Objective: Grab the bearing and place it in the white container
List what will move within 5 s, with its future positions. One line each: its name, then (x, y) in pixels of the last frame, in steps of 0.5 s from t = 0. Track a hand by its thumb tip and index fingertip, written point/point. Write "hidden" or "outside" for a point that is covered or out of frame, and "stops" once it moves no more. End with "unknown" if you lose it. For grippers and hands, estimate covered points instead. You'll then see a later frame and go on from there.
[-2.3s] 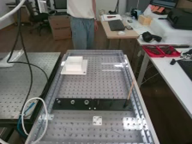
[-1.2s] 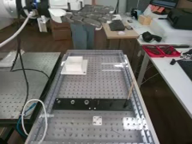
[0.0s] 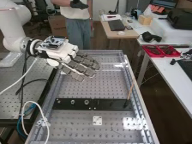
five-fingered robot hand: (83, 59)/(98, 63) (78, 77)/(87, 86) (81, 87)/(86, 100) (84, 94)/(89, 104) (84, 98)/(90, 103) (84, 98)/(90, 102) (84, 99)/(91, 101) (84, 100)/(91, 101) stops
human hand, black glove on the left: (83, 4)/(88, 6) (84, 12)/(88, 15) (86, 16)/(90, 18) (86, 17)/(91, 20) (86, 18)/(91, 20) (86, 19)/(91, 21) (87, 19)/(91, 21) stops
human hand, bare on the right: (91, 29)/(92, 32) (94, 29)/(95, 32) (96, 29)/(97, 31) stops

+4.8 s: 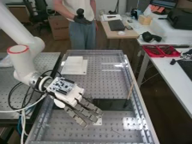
five-fingered robot hand: (85, 101)/(90, 102) (85, 101)/(90, 102) (85, 101)/(90, 102) (84, 101)/(89, 102) (84, 101)/(89, 102) (84, 101)/(89, 102) (84, 101)/(89, 102) (84, 99)/(89, 100) (81, 87)/(86, 87) (79, 75)/(83, 75) (76, 62)/(81, 62)
human hand, black glove on the left: (87, 20)/(92, 22) (87, 20)/(92, 22) (87, 20)/(92, 22) (87, 20)/(92, 22) (88, 21)/(92, 23) (88, 21)/(92, 23) (88, 20)/(93, 22) (88, 18)/(92, 20) (85, 13)/(90, 15) (82, 8)/(87, 10) (81, 7)/(85, 8)
human hand, bare on the right: (96, 28)/(97, 31) (96, 28)/(97, 31) (96, 28)/(97, 31) (96, 28)/(97, 31) (96, 28)/(97, 31) (96, 29)/(97, 31) (96, 29)/(97, 32) (96, 29)/(96, 32) (92, 30)/(93, 33) (88, 31)/(90, 34) (86, 28)/(87, 31)

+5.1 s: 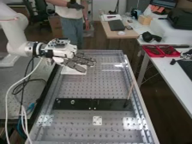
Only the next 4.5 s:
five-fingered robot hand: (76, 61)/(80, 61) (75, 56)/(79, 56) (73, 55)/(77, 55) (73, 56)/(77, 56) (72, 54)/(80, 54) (78, 48)/(90, 46) (90, 38)/(105, 36) (101, 30)/(116, 28) (99, 27)/(115, 25) (97, 23)/(113, 21)
human hand, bare on the right: (86, 28)/(87, 31) (85, 27)/(86, 30) (85, 27)/(86, 29) (84, 27)/(85, 29) (89, 26)/(91, 28) (99, 25)/(103, 27) (109, 26)/(116, 25) (109, 25)/(117, 24) (109, 24)/(116, 23) outside

